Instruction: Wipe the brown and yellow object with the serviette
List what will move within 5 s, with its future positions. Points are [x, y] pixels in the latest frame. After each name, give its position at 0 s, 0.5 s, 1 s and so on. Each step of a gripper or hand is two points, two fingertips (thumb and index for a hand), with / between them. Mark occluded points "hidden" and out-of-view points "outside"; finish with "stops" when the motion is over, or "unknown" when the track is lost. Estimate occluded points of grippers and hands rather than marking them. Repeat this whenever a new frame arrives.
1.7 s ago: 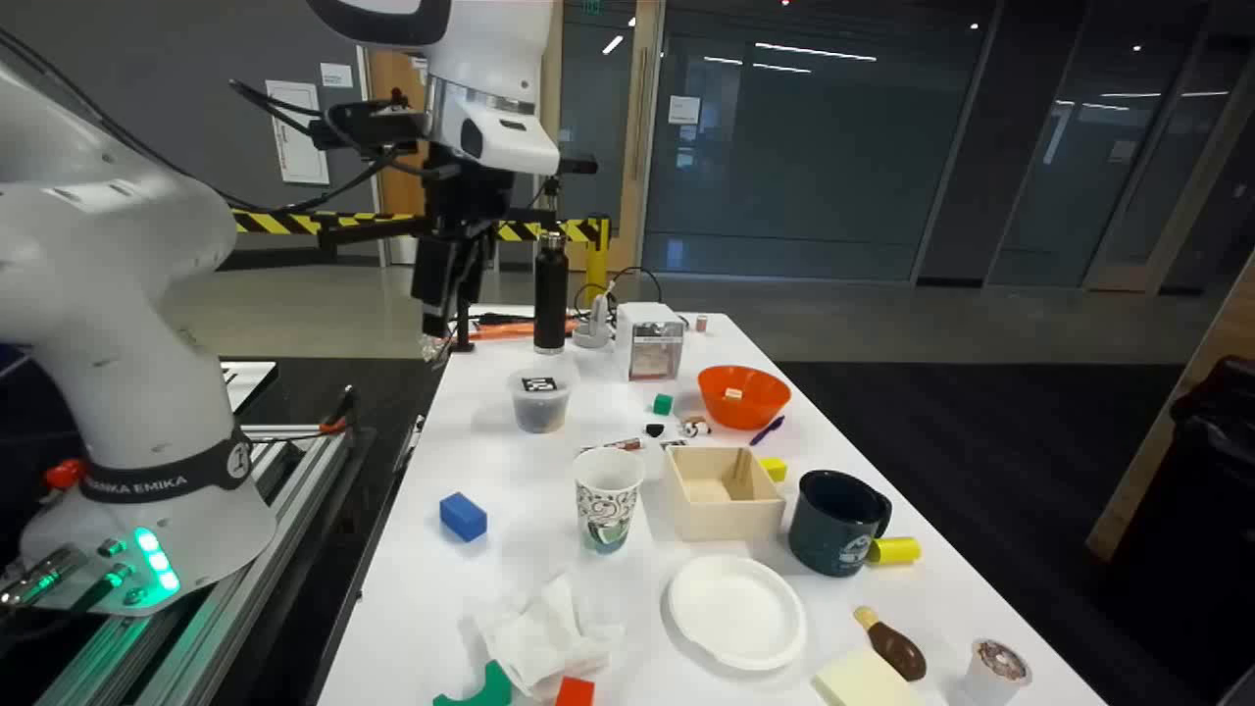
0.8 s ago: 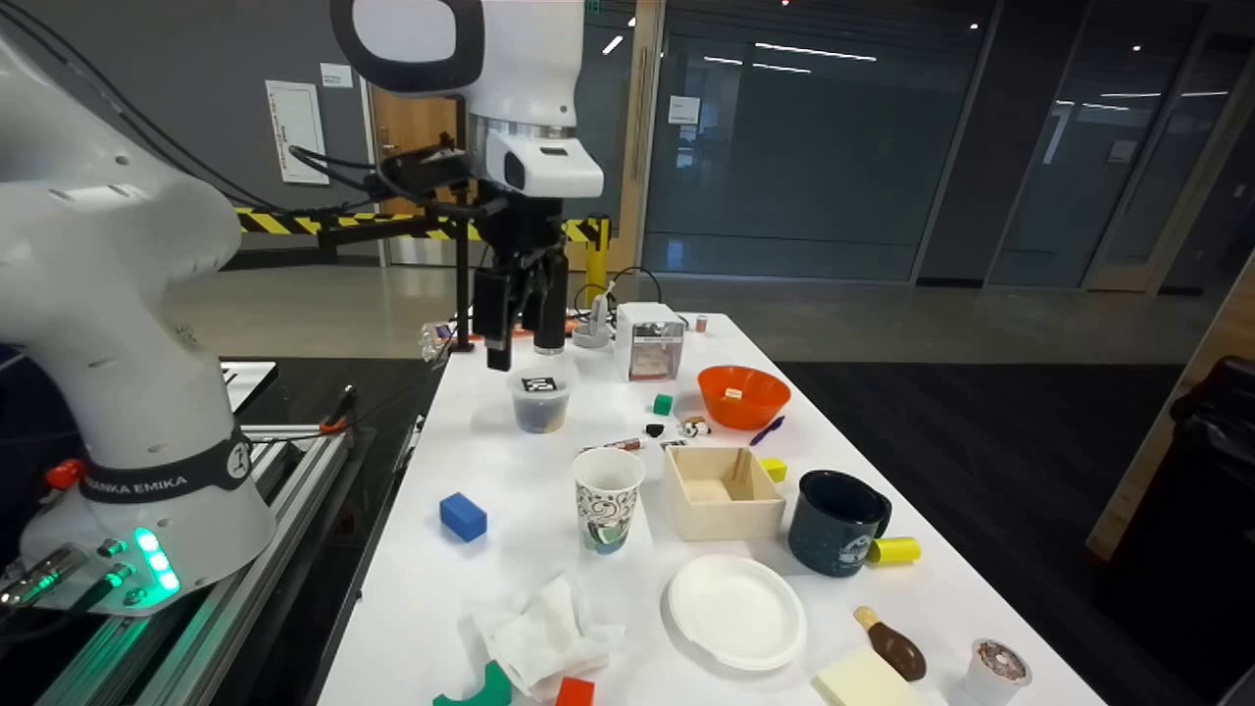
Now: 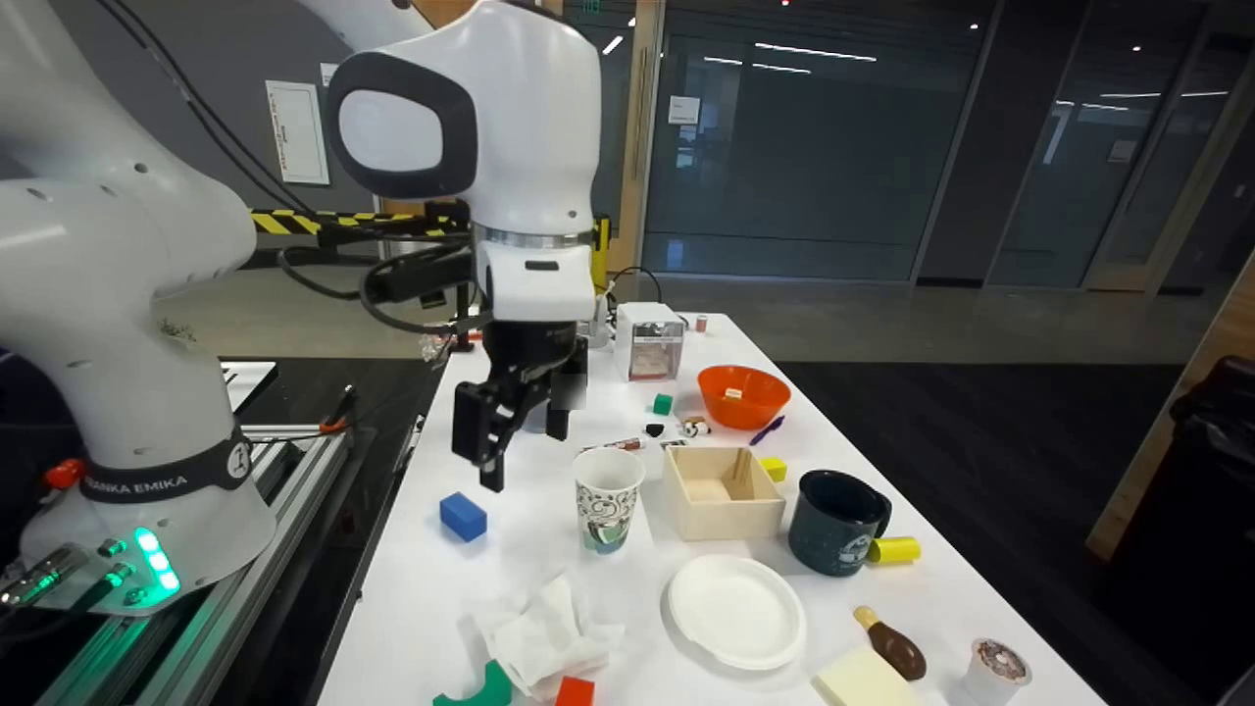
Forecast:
white paper serviette: [545, 637] [545, 637] [545, 637] [545, 637] [545, 637] [546, 642] [550, 650] [558, 653] [571, 635] [625, 576] [722, 518]
gripper: [494, 488]/[555, 443] [513, 568]/[576, 511] [497, 630]/[563, 568] [496, 635]/[562, 572] [510, 639]/[567, 577] [517, 660]/[561, 614] [542, 667]/[563, 643] [547, 676]/[575, 643] [563, 642]/[567, 637] [607, 573]/[607, 571] [720, 514]/[720, 513]

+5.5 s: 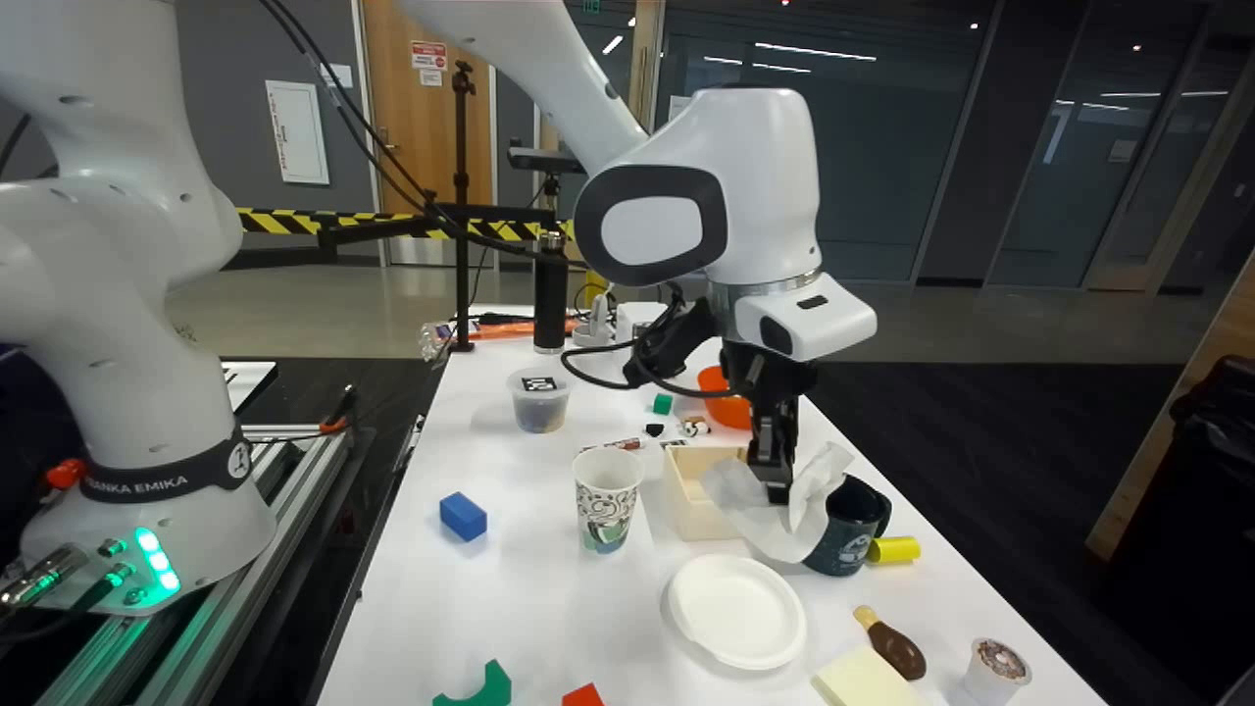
white paper serviette: [778, 504] [782, 507] [797, 517] [833, 540] [867, 564] [890, 590] [891, 609] [881, 612] [880, 608] [905, 611] [906, 627]
gripper: [782, 503]/[783, 501] [787, 505]/[787, 503] [794, 508]/[795, 506] [850, 537]/[850, 535] [866, 565]/[867, 564] [900, 589]/[900, 588] [898, 611]/[899, 609] [879, 614]/[880, 613] [884, 609]/[884, 607] [912, 601]/[912, 599] [917, 627]/[917, 626]

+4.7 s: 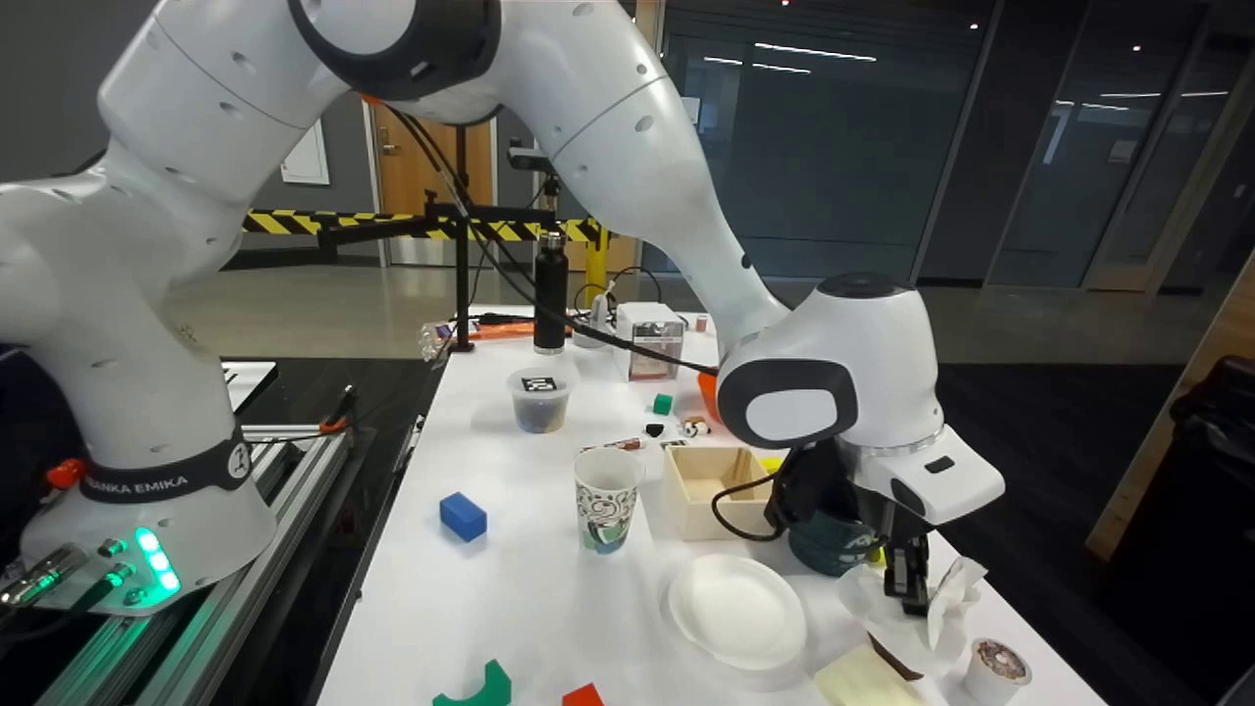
white paper serviette: [912, 616] [903, 632] [892, 629] [879, 626] [866, 623] [893, 614] [935, 632] [947, 648] [925, 650] [907, 641] [897, 631]
gripper: [917, 612]/[917, 610] [911, 630]/[911, 628] [898, 633]/[898, 632] [892, 631]/[891, 629] [862, 634]/[862, 633] [904, 601]/[904, 600] [958, 616]/[958, 615] [952, 659]/[952, 658] [928, 651]/[928, 650] [913, 648]/[914, 646] [899, 642]/[899, 641]

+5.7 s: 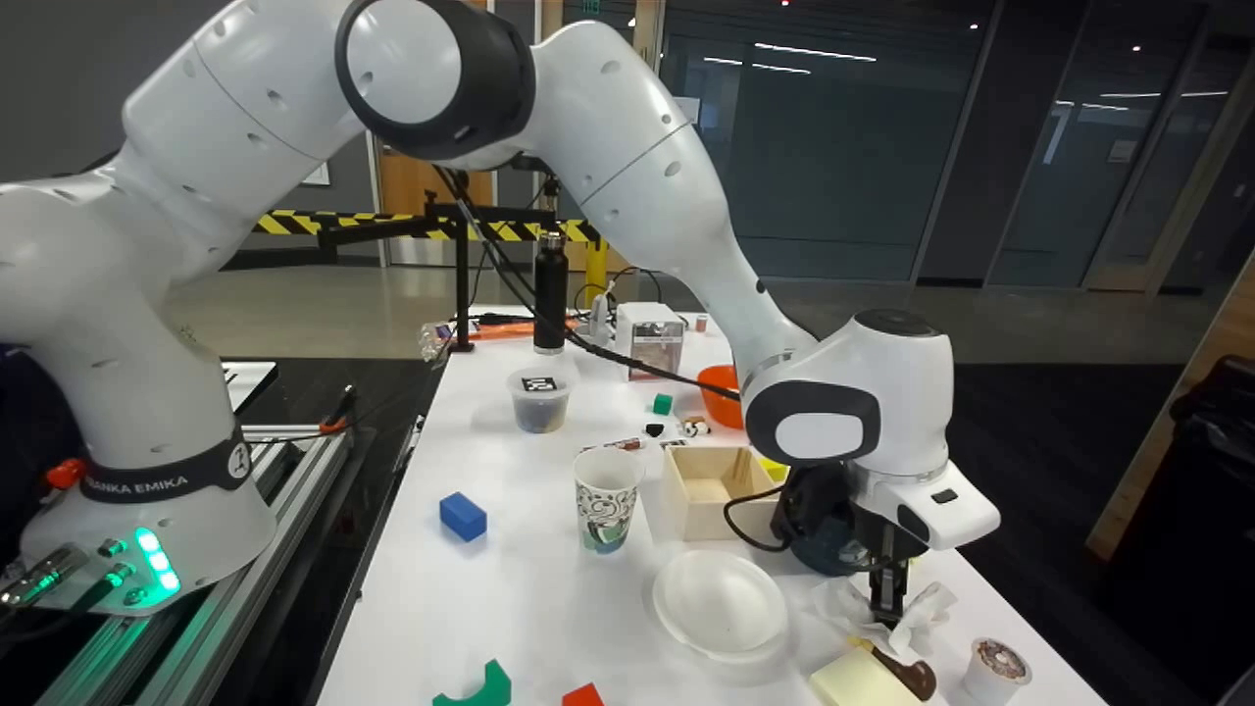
white paper serviette: [882, 618] [930, 632] [933, 643] [925, 652] [915, 656] [910, 655] [931, 665] [934, 663] [924, 655] [931, 657] [934, 659]
gripper: [887, 629]/[887, 627] [938, 627]/[938, 625] [947, 674]/[947, 672] [923, 665]/[923, 663] [916, 667]/[916, 665] [913, 657]/[913, 655] [944, 680]/[944, 679] [934, 671]/[934, 669] [921, 662]/[921, 661] [927, 662]/[928, 660] [933, 667]/[933, 666]

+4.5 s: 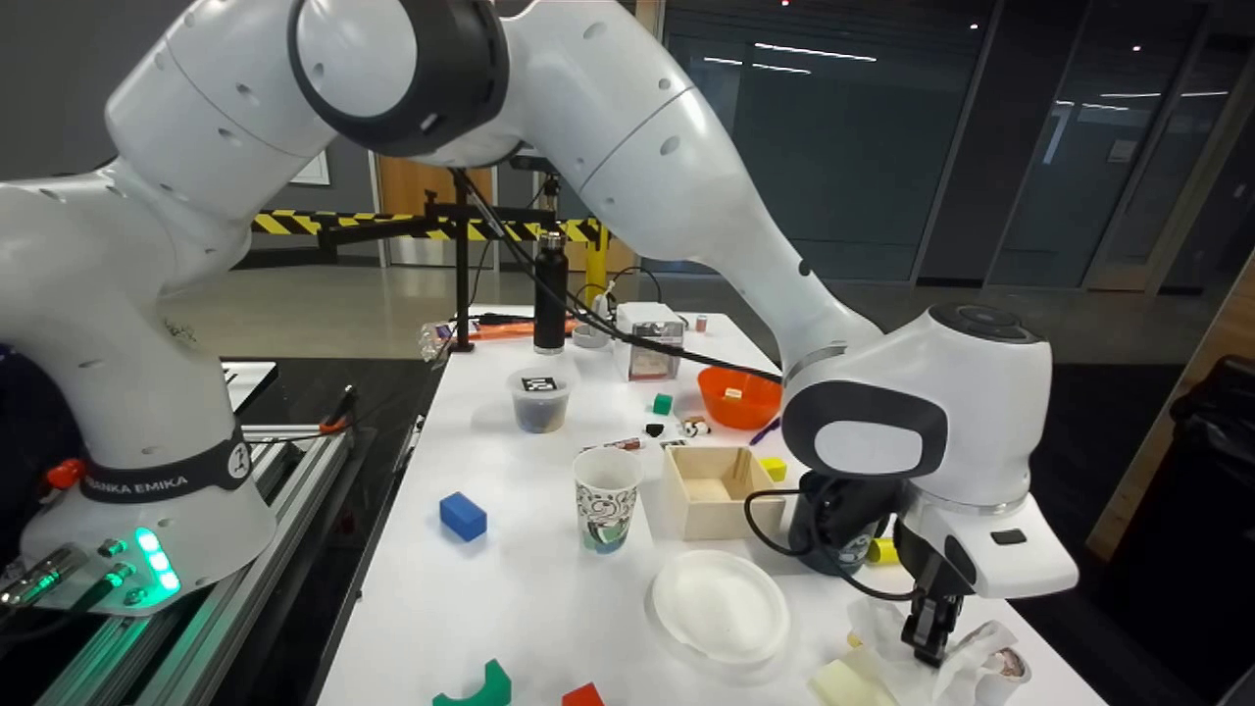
white paper serviette: [931, 657] [934, 660] [937, 662] [940, 665] [952, 675] [968, 685] [1000, 698] hidden hidden hidden hidden
brown and yellow toy drumstick: [892, 669] hidden hidden hidden hidden [917, 655] stops
human hand on the left: outside outside outside outside outside [1014, 197]/[1003, 199] [878, 173]/[869, 175] [753, 165]/[743, 167] outside outside outside
human hand on the right: outside outside outside outside outside [1039, 232]/[1031, 242] [869, 175]/[861, 183] [736, 166]/[728, 174] [594, 153]/[586, 161] [453, 141]/[444, 148] [349, 131]/[339, 139]
gripper: [928, 662]/[929, 661] [933, 667]/[934, 666] [936, 666]/[937, 664] [935, 677]/[936, 675] [920, 696]/[921, 695] outside outside outside outside [1039, 613]/[1076, 568] [935, 538]/[959, 501]

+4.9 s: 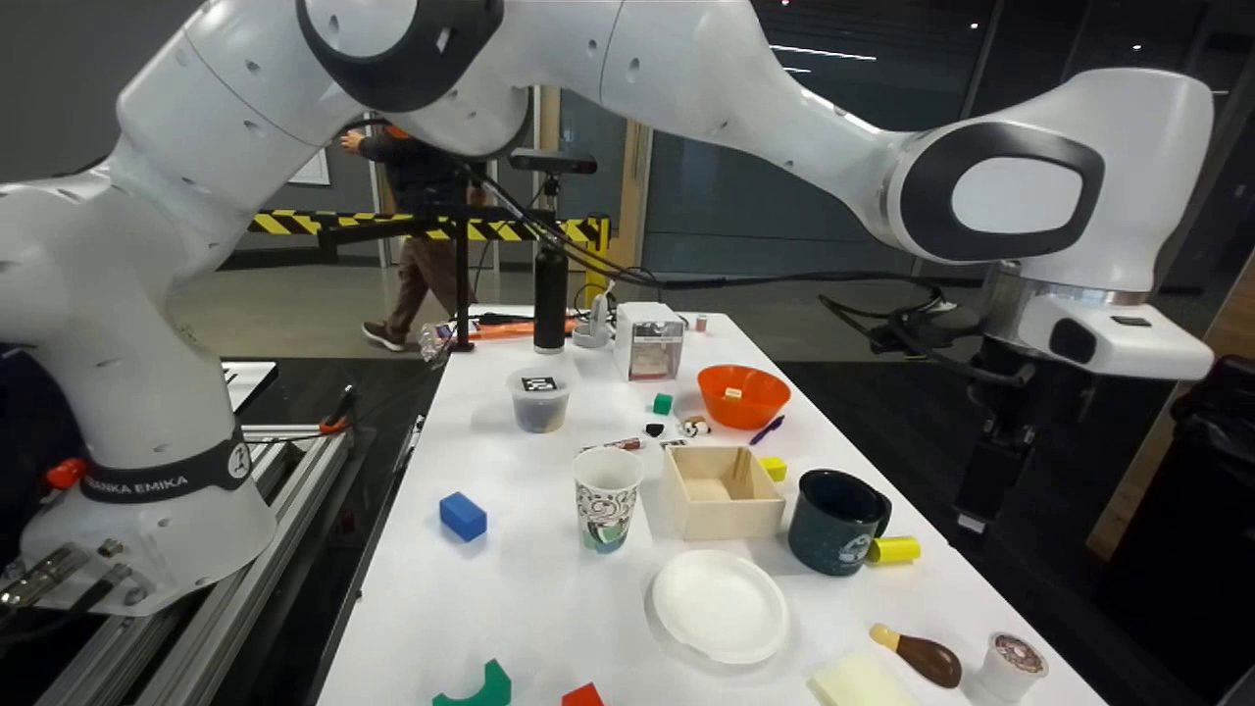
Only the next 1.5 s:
gripper: [968, 553]/[992, 514] [846, 481]/[864, 449] [770, 431]/[783, 399] [765, 433]/[778, 400]

